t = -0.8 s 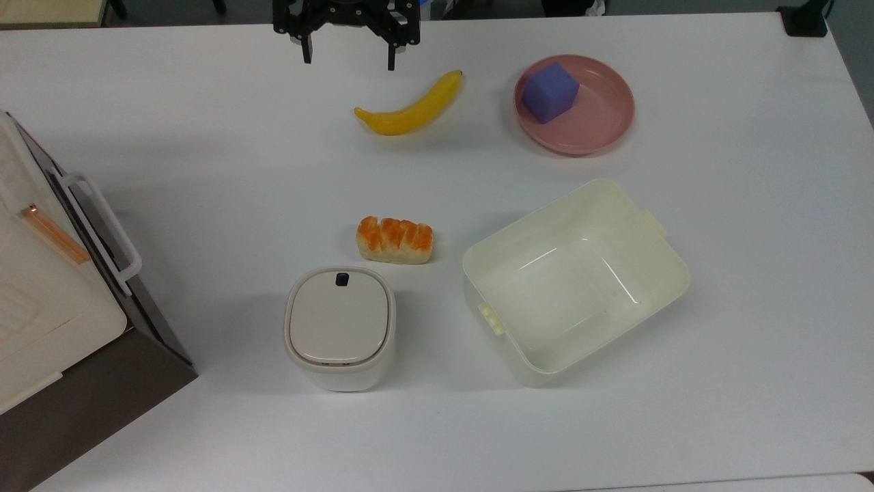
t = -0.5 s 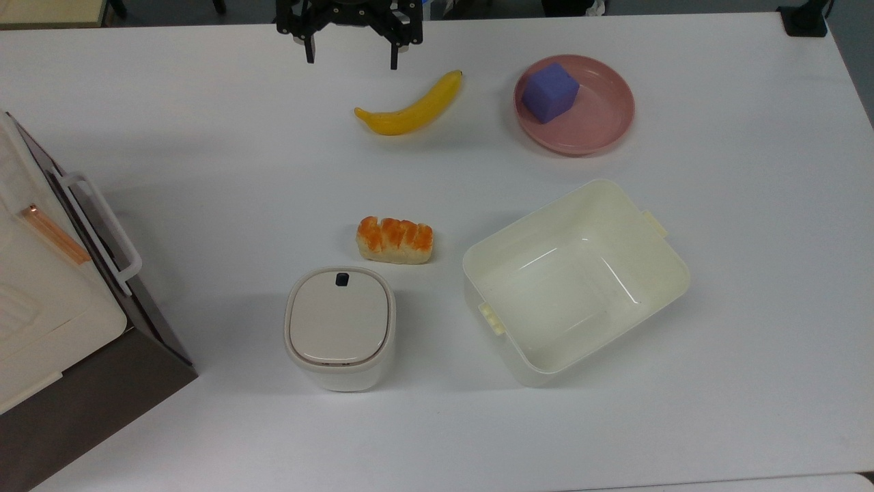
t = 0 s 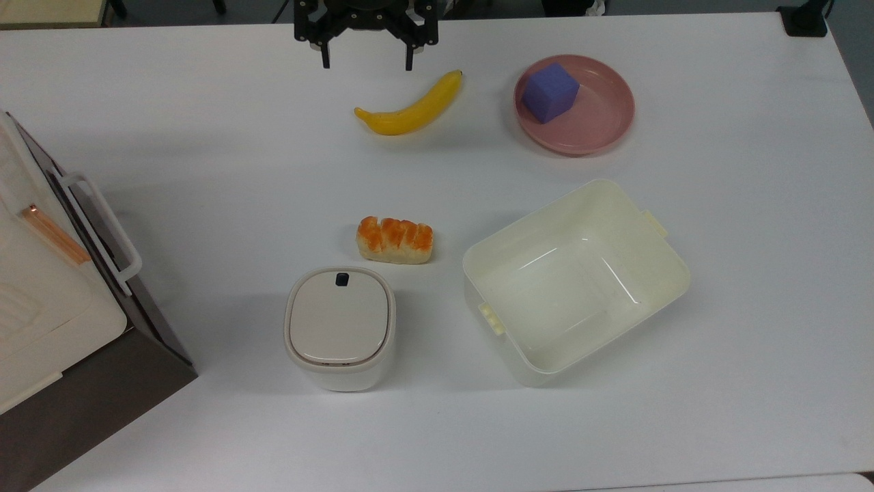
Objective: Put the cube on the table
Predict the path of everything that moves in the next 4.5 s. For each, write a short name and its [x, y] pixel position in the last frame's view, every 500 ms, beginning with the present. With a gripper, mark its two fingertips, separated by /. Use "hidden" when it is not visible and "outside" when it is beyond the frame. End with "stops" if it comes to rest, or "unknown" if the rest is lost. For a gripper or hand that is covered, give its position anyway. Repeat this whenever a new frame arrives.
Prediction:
purple cube: [550, 93] [550, 93] [550, 93] [549, 95] [557, 95] [513, 116] [430, 161] [380, 193] stops
gripper: [330, 63]/[404, 66] [401, 70]/[471, 63] [513, 72]/[564, 52] [531, 88]/[570, 65] [537, 92]/[561, 79] [505, 104]/[534, 94] [384, 141]/[424, 136] [323, 120]/[393, 119] [304, 45]/[382, 53] [286, 29]/[364, 37]

